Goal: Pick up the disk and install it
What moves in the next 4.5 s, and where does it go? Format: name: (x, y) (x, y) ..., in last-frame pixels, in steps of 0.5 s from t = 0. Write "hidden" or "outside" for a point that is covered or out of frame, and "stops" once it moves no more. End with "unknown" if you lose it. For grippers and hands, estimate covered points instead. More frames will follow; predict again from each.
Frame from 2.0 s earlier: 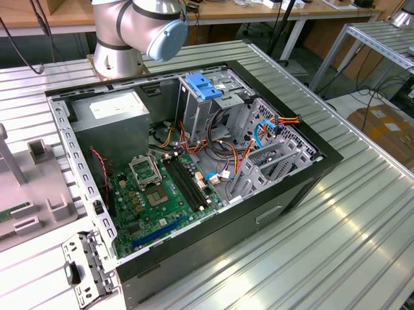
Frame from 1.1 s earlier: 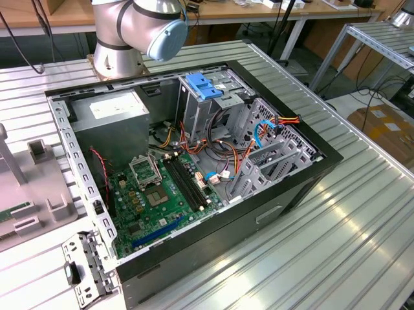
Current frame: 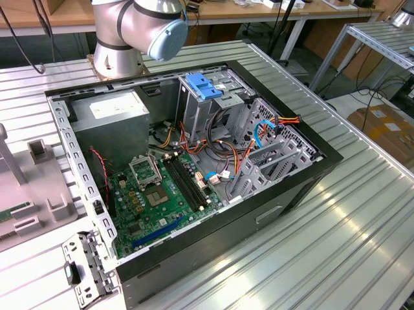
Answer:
hard disk in blue caddy: hidden hidden hidden hidden hidden hidden hidden (2, 61) (4, 55) (5, 49)

